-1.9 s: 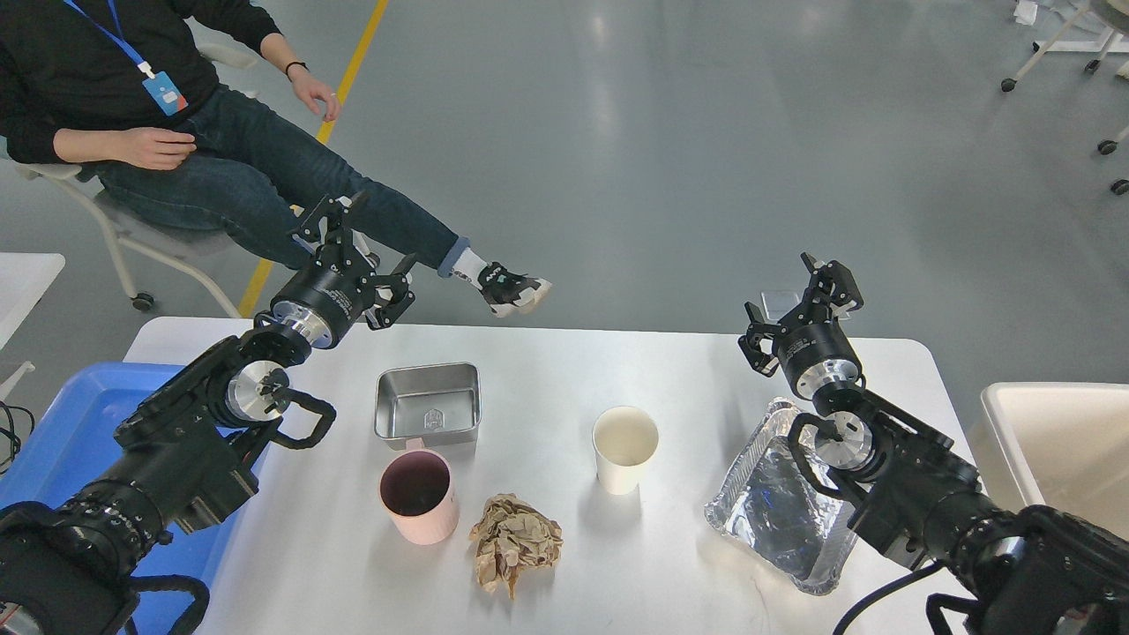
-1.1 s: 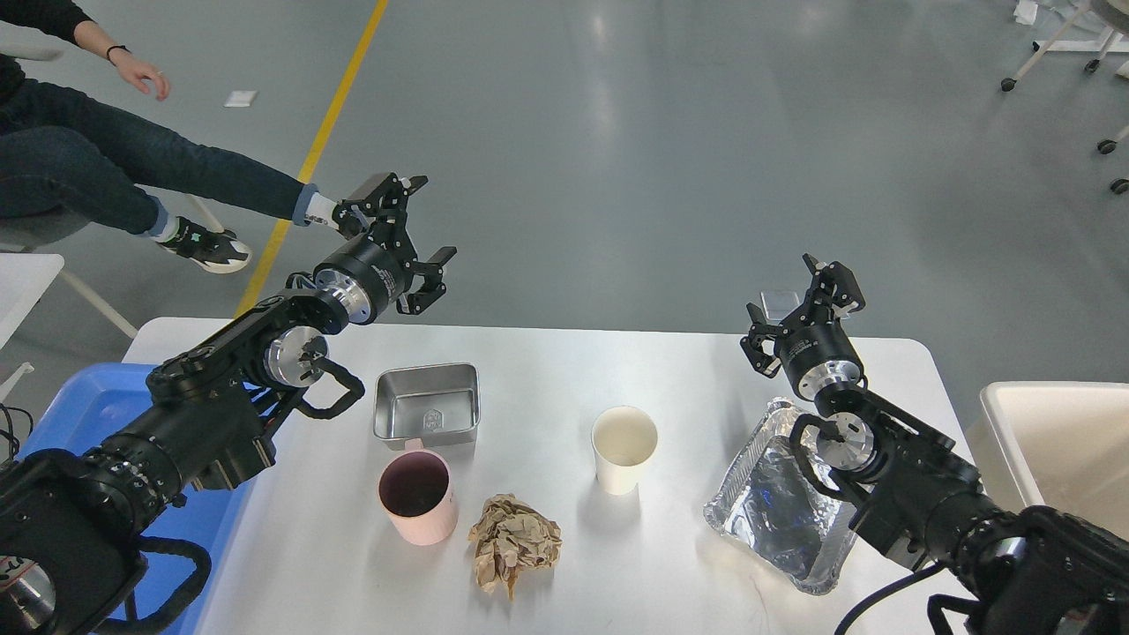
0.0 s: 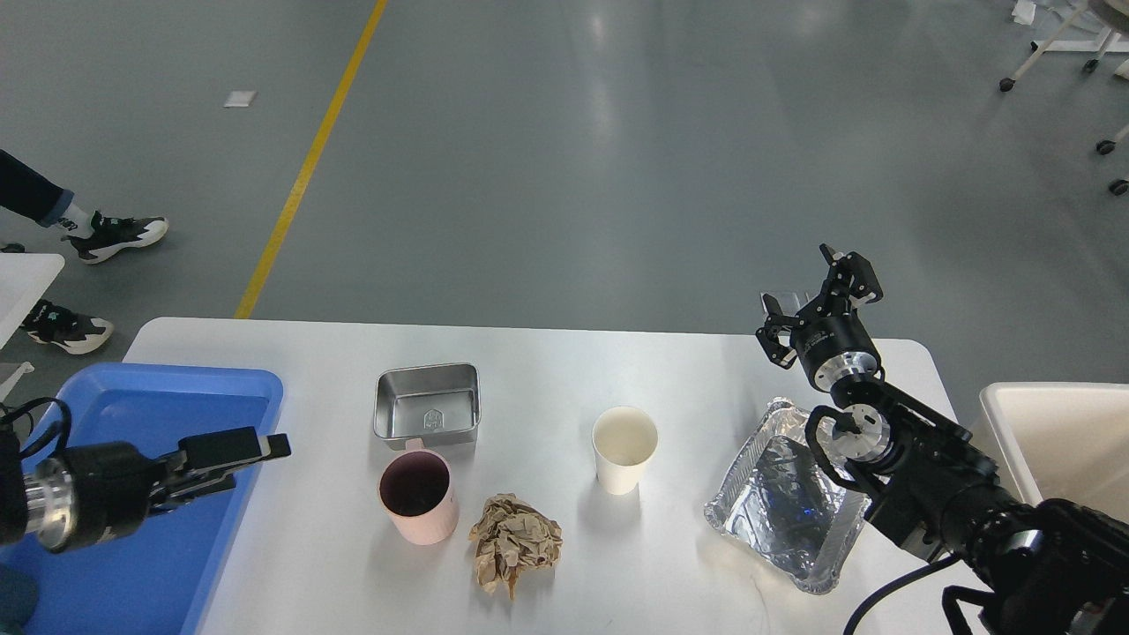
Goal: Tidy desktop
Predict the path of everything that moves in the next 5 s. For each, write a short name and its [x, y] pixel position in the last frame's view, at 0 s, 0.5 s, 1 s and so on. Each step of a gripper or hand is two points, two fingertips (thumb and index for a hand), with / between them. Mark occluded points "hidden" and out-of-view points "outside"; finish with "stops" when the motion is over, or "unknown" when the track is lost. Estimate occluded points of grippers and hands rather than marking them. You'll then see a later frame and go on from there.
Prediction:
pink mug: [418, 494] [418, 494] [418, 494] [418, 494] [418, 494] [418, 494] [418, 494] [416, 496] [403, 501] [395, 508] [323, 492]
robot's left gripper: [300, 436]/[250, 466] [72, 479]/outside outside [144, 376]/[66, 390] [319, 436]/[254, 439] [363, 458]/[300, 461] [411, 473]/[350, 476] [398, 486]/[374, 484] [379, 494]/[374, 494] [374, 495]/[374, 495] [326, 500]/[326, 500]
robot's right gripper: [820, 244]/[769, 289] [823, 243]/[771, 288] [820, 242]/[769, 288] [820, 242]/[769, 287] [829, 246]/[778, 292] [833, 249]/[782, 294] [844, 250]/[792, 295] [850, 251]/[798, 296] [849, 253]/[797, 299] [850, 257]/[798, 302] [860, 257]/[808, 302]

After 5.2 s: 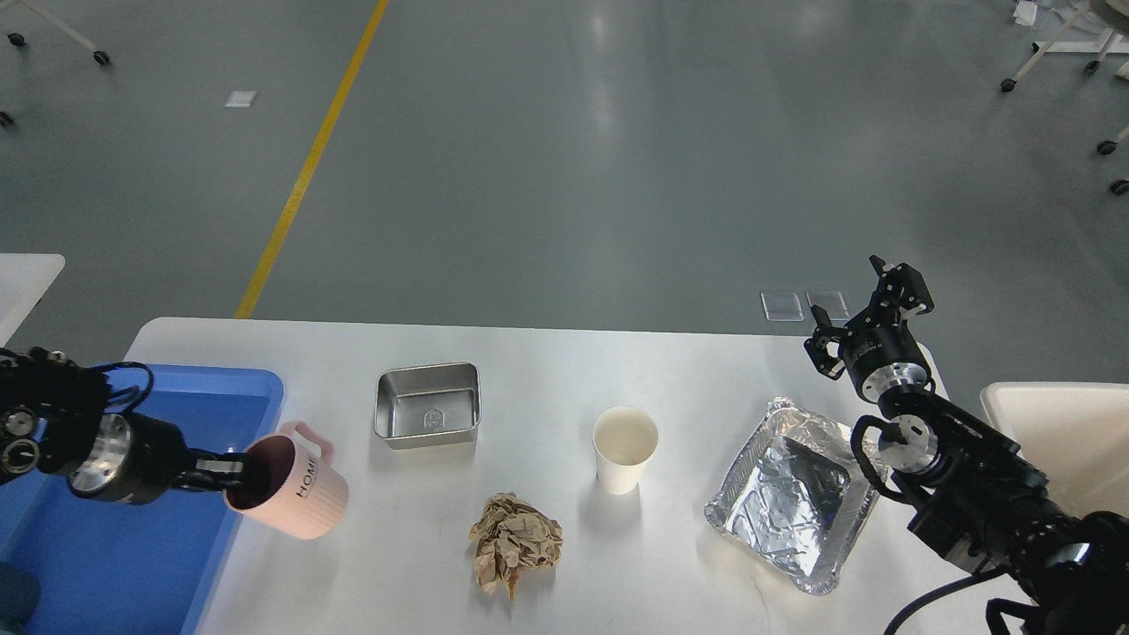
pink mug: [289, 483] [122, 482] [12, 518] [22, 569] [61, 584] [89, 583] [99, 575] stops
robot's left gripper: [281, 486]/[281, 486] [103, 482]/[103, 482] outside outside [3, 598]/[3, 598] [49, 601]/[49, 601] [104, 562]/[21, 598] [58, 526]/outside [20, 461]/outside outside [138, 343]/[66, 374]
robot's right gripper: [869, 256]/[816, 301] [868, 248]/[815, 294] [869, 240]/[816, 286] [865, 238]/[812, 284] [863, 238]/[810, 284] [865, 233]/[811, 280] [864, 233]/[811, 280] [867, 232]/[813, 279] [872, 231]/[818, 278] [865, 229]/[811, 276] [874, 230]/[821, 276]

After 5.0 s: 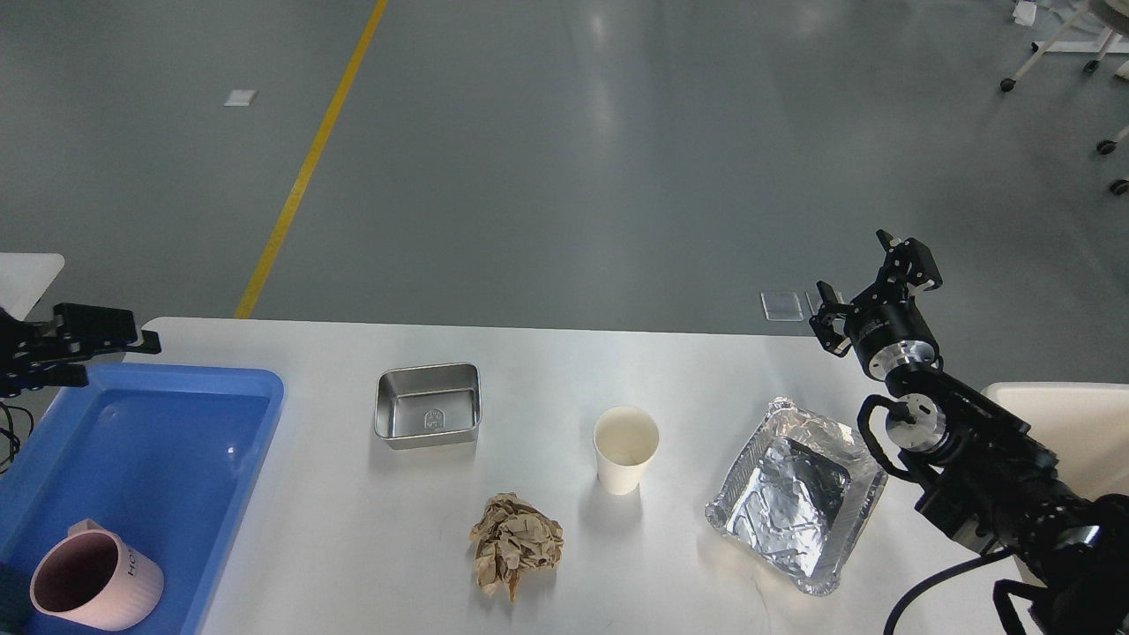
small steel box: [429, 404] [429, 404] [429, 405] [430, 407] [440, 410] [411, 410] [250, 417] [33, 410] [9, 364] [54, 377] [104, 403]
robot's left gripper: [130, 344]/[58, 375] [311, 351]/[252, 379] [381, 386]/[325, 410] [393, 411]/[369, 419] [396, 422]/[396, 422] [400, 420]/[400, 420] [243, 442]/[243, 442] outside outside outside [55, 445]/[55, 445]
robot's right gripper: [874, 230]/[820, 276] [899, 235]/[845, 282] [894, 243]/[840, 289] [895, 247]/[841, 294] [898, 250]/[844, 296] [901, 251]/[848, 297] [915, 248]/[860, 294] [912, 244]/[857, 291] [910, 244]/[856, 291] [909, 243]/[854, 290] [890, 242]/[836, 288]

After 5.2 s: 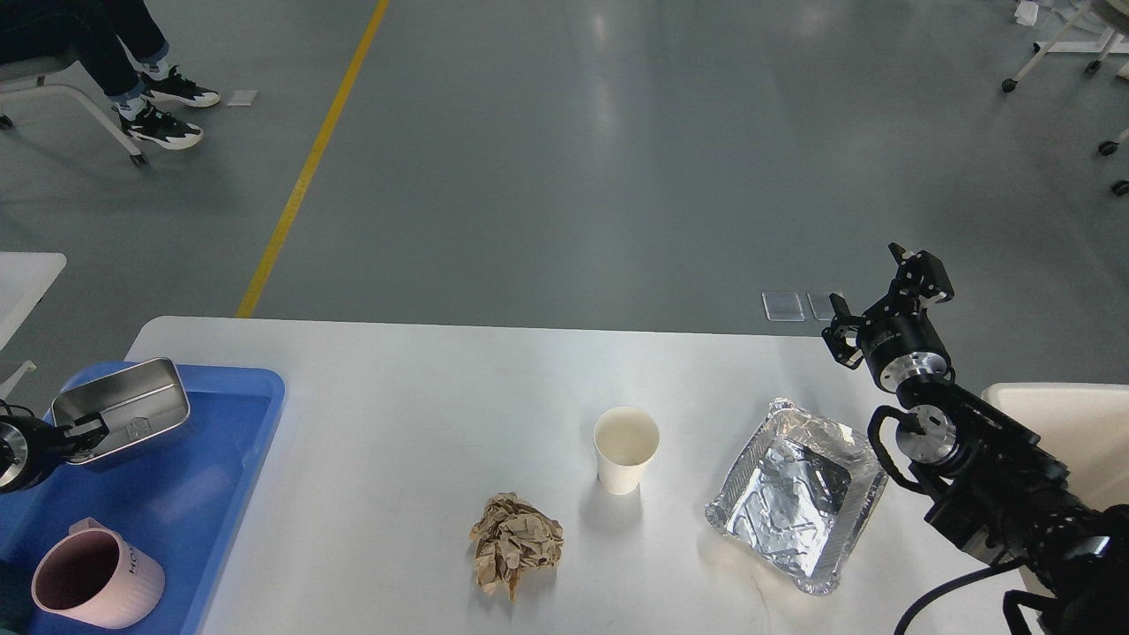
small steel box: [122, 413] [179, 427] stops
human hand on the left: outside outside [74, 51]/[90, 60] [59, 93]/[77, 102] [39, 149]/[59, 158] [23, 189]/[42, 199] [12, 214]/[29, 225] [6, 227]/[23, 236] [8, 224]/[24, 233] [11, 217]/[28, 226] [10, 204]/[27, 213]
robot's left gripper: [87, 447]/[87, 447] [142, 444]/[89, 469] [122, 379]/[56, 425] [231, 61]/[235, 140] [255, 100]/[330, 150] [272, 206]/[348, 230] [318, 246]/[386, 278] [313, 267]/[375, 306] [331, 287]/[390, 329] [334, 295]/[391, 338] [332, 302]/[390, 344]
robot's right gripper: [889, 243]/[835, 289] [890, 243]/[837, 289] [887, 240]/[834, 286] [883, 235]/[829, 281] [870, 234]/[822, 284] [826, 229]/[782, 280] [704, 249]/[714, 302] [833, 334]/[868, 365] [1041, 396]/[1097, 422] [1010, 478]/[1069, 506] [955, 392]/[1011, 409]

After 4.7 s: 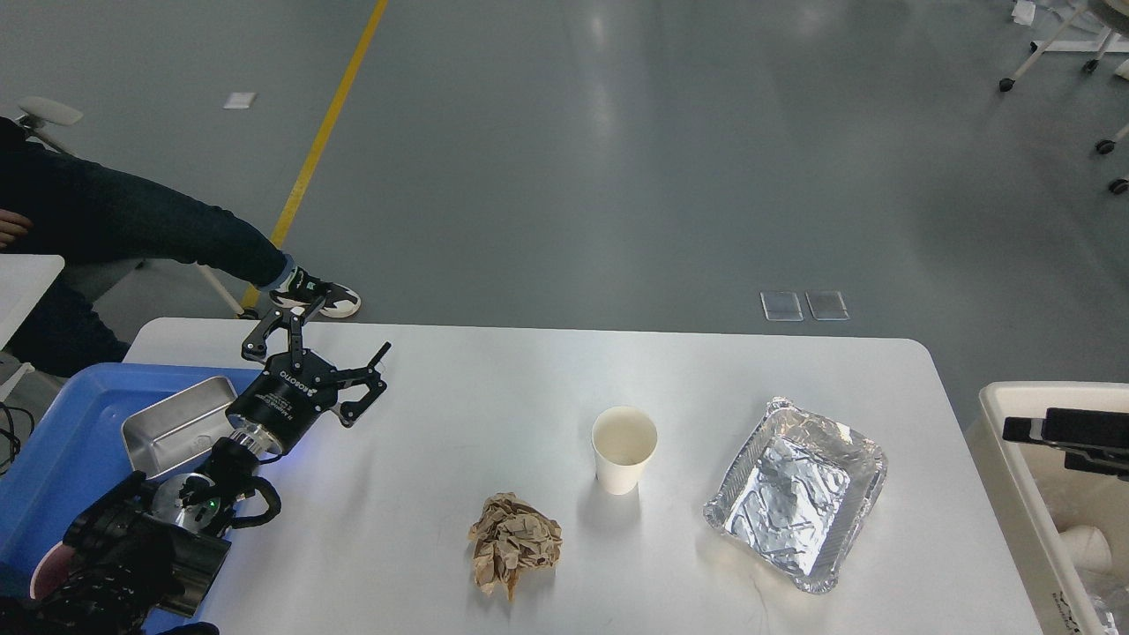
human hand on the left: [12, 213]/[30, 222] [9, 197]/[24, 206] [7, 187]/[23, 196] outside outside outside outside outside outside outside outside
robot's left gripper: [332, 299]/[390, 341] [328, 306]/[386, 349] [325, 319]/[382, 361] [323, 321]/[381, 362] [317, 329]/[375, 370] [313, 336]/[370, 377] [312, 337]/[369, 378] [312, 340]/[369, 381] stops
robot's right gripper: [997, 438]/[1054, 464] [909, 389]/[963, 400] [837, 370]/[890, 374] [807, 403]/[859, 399] [781, 414]/[832, 404] [778, 418]/[828, 404] [780, 428]/[829, 409] [784, 424]/[834, 405] [777, 425]/[826, 403] [799, 441]/[816, 431] [817, 436]/[817, 436]

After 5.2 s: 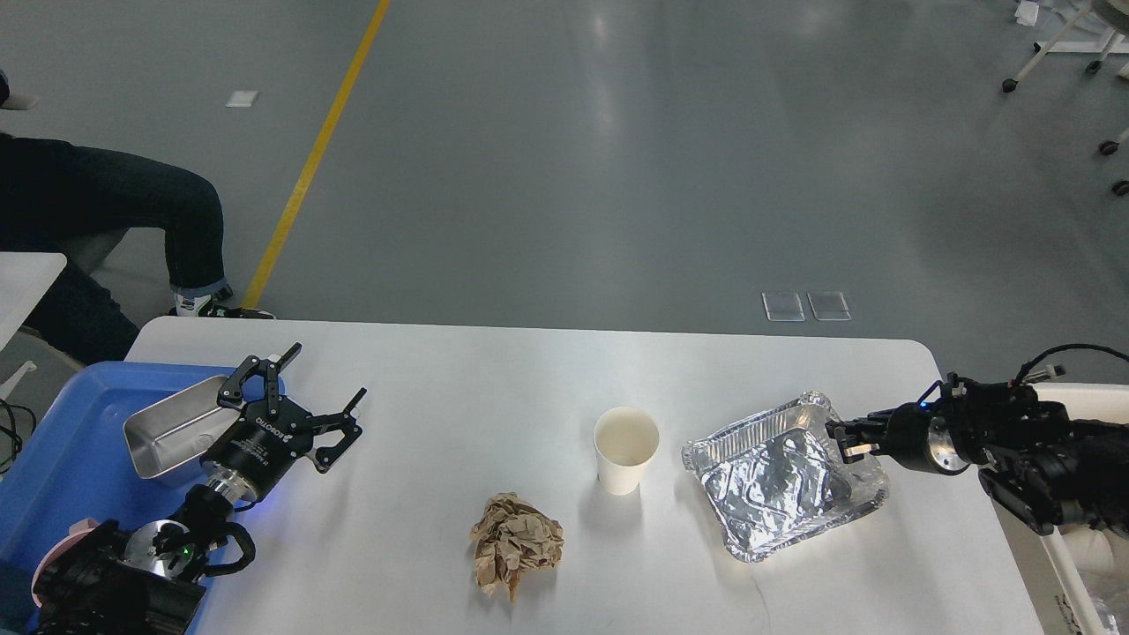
aluminium foil tray: [785, 476] [806, 451] [819, 391] [809, 384] [795, 386] [792, 396] [788, 383] [780, 367] [763, 349] [723, 337] [720, 340]
robot's left gripper: [308, 347]/[366, 388] [310, 347]/[367, 388] [312, 348]/[369, 389] [316, 352]/[371, 395] [317, 350]/[371, 393] [315, 350]/[369, 393] [317, 348]/[371, 392] [316, 348]/[369, 393] [311, 349]/[364, 394] [248, 297]/[313, 337] [288, 286]/[330, 342]
robot's right gripper: [820, 431]/[820, 431] [862, 427]/[862, 427] [868, 396]/[868, 396] [856, 417]/[856, 417] [841, 343]/[841, 343] [833, 401]/[833, 401] [843, 472]/[843, 472] [850, 437]/[850, 437] [813, 350]/[813, 350] [773, 335]/[773, 335] [780, 340]/[780, 340]

